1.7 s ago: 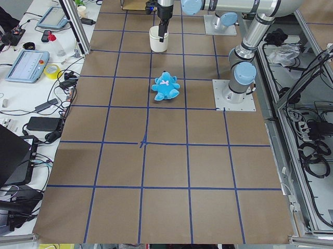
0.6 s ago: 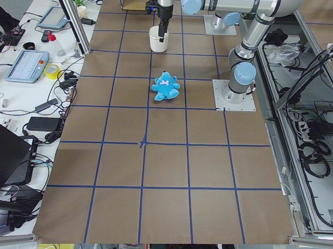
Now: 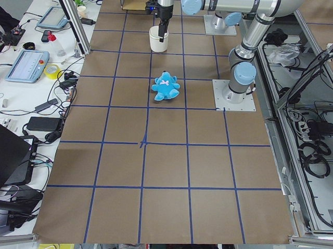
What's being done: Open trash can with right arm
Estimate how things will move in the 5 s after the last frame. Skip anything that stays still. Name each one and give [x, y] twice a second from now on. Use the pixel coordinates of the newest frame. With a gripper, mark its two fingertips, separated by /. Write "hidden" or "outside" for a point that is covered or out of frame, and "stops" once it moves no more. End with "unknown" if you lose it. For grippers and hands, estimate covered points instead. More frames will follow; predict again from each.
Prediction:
left gripper: [161, 28]/[162, 28] [161, 30]/[162, 30] [161, 32]/[162, 32] [161, 32]/[162, 32] [161, 29]/[162, 29] [162, 27]/[163, 27] [162, 25]/[163, 25] [162, 23]/[163, 23] stops

